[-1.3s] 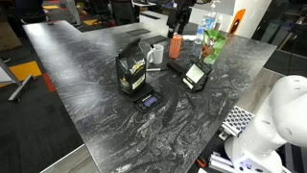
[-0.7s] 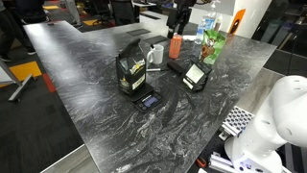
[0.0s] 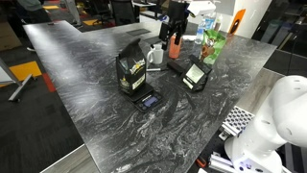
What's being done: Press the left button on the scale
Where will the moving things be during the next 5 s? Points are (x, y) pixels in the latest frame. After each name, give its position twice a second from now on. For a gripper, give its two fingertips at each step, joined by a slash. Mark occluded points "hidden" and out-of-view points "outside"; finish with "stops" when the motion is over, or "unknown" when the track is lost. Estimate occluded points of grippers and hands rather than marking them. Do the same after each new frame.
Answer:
gripper: (176, 43)/(165, 48) (176, 56)/(165, 62) (177, 57)/(165, 63) (171, 66)/(161, 74) (164, 71)/(160, 73) (155, 77)/(155, 77) (153, 88)/(153, 88) (152, 98)/(152, 98) (149, 102)/(149, 102) (145, 106)/(145, 106) (146, 106)/(146, 106)

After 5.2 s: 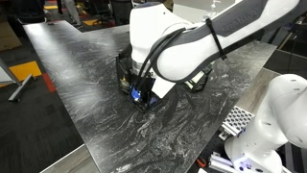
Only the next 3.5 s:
gripper: (146, 106)/(146, 106) (145, 106)/(145, 106) (144, 106)/(144, 106) (144, 106)/(144, 106) (142, 104)/(142, 104) (142, 96)/(142, 96) (143, 88)/(142, 89) (146, 81)/(139, 89)

